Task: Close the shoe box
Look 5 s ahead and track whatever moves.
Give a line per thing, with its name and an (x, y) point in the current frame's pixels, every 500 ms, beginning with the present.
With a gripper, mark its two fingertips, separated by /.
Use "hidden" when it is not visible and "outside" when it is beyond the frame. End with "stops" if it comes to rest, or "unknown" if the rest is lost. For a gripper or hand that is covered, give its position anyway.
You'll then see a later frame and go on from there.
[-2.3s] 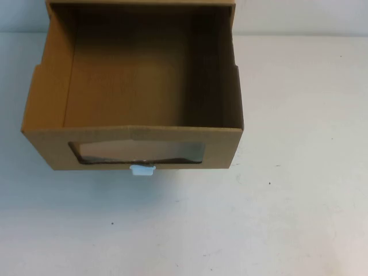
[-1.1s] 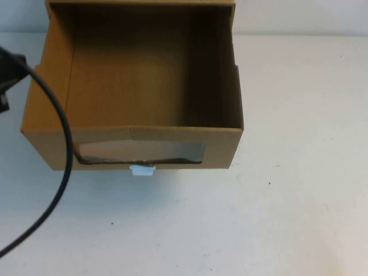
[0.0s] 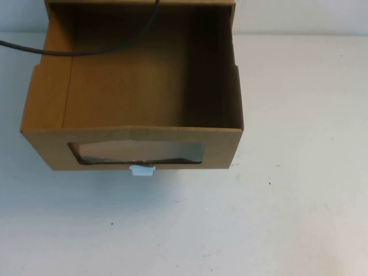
brown cardboard shoe box drawer: (136, 87) (136, 87) (136, 87) (136, 87) (136, 87) (136, 87) (136, 87) (136, 85) (136, 75) (137, 66) (138, 58)
right gripper: outside outside outside outside outside outside (165, 160)/(164, 132) (125, 154)/(133, 131) (125, 121)/(137, 102) (125, 90)/(141, 75) (124, 63)/(141, 49)

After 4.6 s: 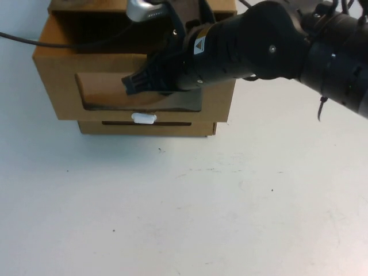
brown cardboard shoe box drawer: (137, 64) (139, 56) (140, 49) (142, 43) (143, 41) (142, 37) stops
right gripper: (125, 85)/(141, 69) (123, 58)/(141, 44) (126, 37)/(144, 25) (132, 26)/(151, 16) (140, 19)/(157, 9) outside outside outside outside outside outside

